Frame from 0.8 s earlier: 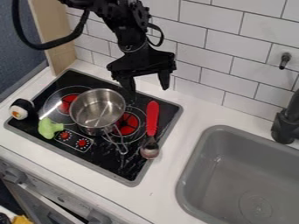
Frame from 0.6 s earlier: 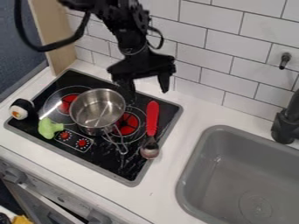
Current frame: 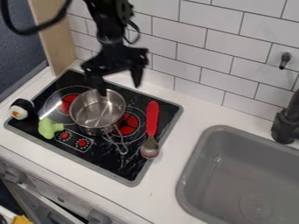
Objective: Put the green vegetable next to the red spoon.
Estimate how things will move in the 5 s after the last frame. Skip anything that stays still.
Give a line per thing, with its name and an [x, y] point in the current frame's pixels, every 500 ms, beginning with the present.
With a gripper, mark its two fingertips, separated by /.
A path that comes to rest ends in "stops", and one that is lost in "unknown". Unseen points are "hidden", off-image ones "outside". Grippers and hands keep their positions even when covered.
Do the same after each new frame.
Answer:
green toy broccoli: [49, 128] [49, 128] [49, 128] [49, 128] [50, 128] [49, 125] [45, 110] [40, 96] [68, 87] [144, 85] [171, 101]
black robot gripper: [103, 95]/[137, 87] [61, 107]/[86, 88] [48, 119]/[70, 98] [34, 130]/[53, 108] [40, 137]/[57, 116] [48, 139]/[64, 119] [42, 126]/[60, 107] [37, 113]/[56, 95] [63, 103]/[85, 88] [137, 99]/[163, 89] [164, 114]/[190, 106]

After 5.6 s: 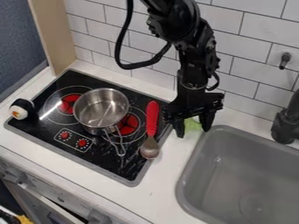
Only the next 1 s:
green toy broccoli: [189, 124] [184, 128] [181, 129]
black robot gripper: [180, 137]/[206, 130] [174, 139]/[202, 131] [165, 136]/[195, 127]

